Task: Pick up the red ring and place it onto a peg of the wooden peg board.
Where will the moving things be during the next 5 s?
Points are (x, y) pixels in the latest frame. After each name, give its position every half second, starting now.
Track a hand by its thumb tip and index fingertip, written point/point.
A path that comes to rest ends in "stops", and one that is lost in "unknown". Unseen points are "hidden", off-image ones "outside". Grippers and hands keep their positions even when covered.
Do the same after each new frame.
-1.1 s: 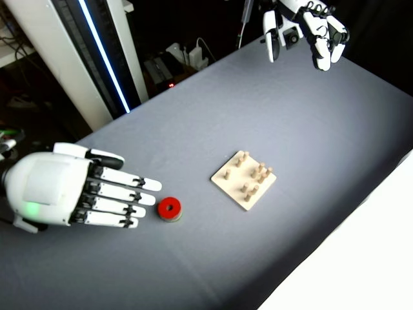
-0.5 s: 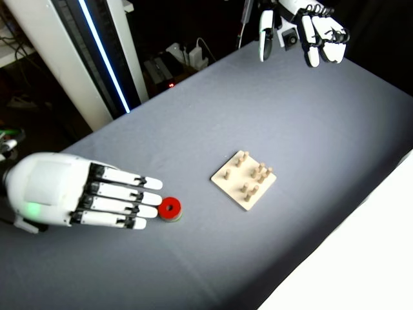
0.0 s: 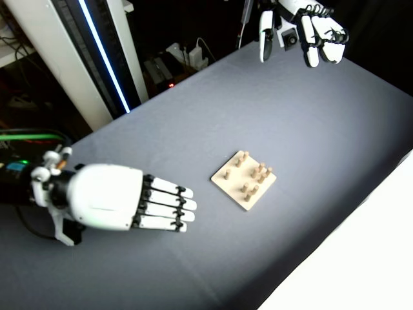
left hand: (155, 197)/(192, 194) (159, 203)/(195, 203) (160, 207)/(192, 208) (160, 208)/(185, 208) (173, 197)/(195, 196) (205, 167)/(227, 164) (214, 164)/(236, 161) (217, 166)/(240, 164) (218, 171)/(241, 169) stops
right hand: (263, 61)/(314, 66) (263, 63)/(311, 68) (263, 64)/(310, 70) (262, 65)/(309, 70) (262, 64)/(309, 70) (262, 64)/(310, 70) (262, 65)/(309, 71) (261, 66)/(307, 73) (261, 66)/(306, 74) stops

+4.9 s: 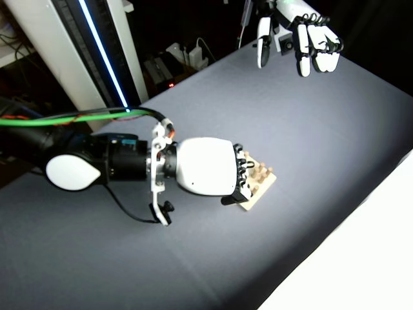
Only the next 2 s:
left hand: (219, 174)/(243, 171) (219, 172)/(247, 169) (219, 171)/(252, 165) (219, 166)/(259, 157) (221, 146)/(265, 139)

